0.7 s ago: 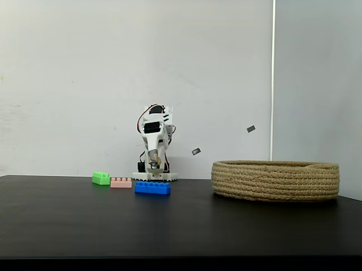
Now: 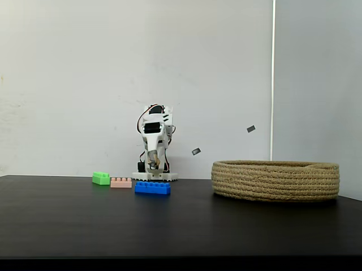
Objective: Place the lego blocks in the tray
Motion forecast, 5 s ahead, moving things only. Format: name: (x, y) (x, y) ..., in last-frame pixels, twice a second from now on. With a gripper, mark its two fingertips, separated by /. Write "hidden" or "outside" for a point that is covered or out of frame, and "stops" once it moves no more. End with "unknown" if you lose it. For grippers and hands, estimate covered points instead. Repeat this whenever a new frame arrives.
blue lego block: (152, 188) (152, 188) (152, 188) (152, 188) (152, 188) (154, 188) (191, 140) hidden hidden hidden hidden
gripper: (154, 167)/(154, 167) (154, 167)/(154, 167) (157, 168)/(156, 162) (154, 174)/(147, 166) (144, 198)/(133, 193) (148, 198)/(145, 197) (174, 154)/(172, 150) (237, 145)/(238, 139) (210, 154)/(205, 139) (132, 164)/(120, 147) (120, 183)/(112, 173)

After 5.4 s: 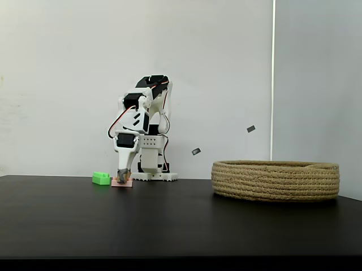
pink lego block: (122, 182) (160, 129) (243, 125) hidden hidden hidden hidden hidden hidden hidden hidden
green lego block: (101, 178) (101, 178) (101, 178) (101, 178) (101, 178) (101, 178) (137, 157) (173, 136) (216, 134) (266, 163) hidden
gripper: (123, 188)/(122, 186) (160, 138)/(159, 134) (241, 131)/(241, 126) (226, 145)/(227, 133) (139, 155)/(107, 140) (126, 180)/(84, 183) (117, 188)/(111, 187) (148, 146)/(143, 143) (236, 133)/(233, 130) (265, 142)/(258, 124) (203, 149)/(203, 147)

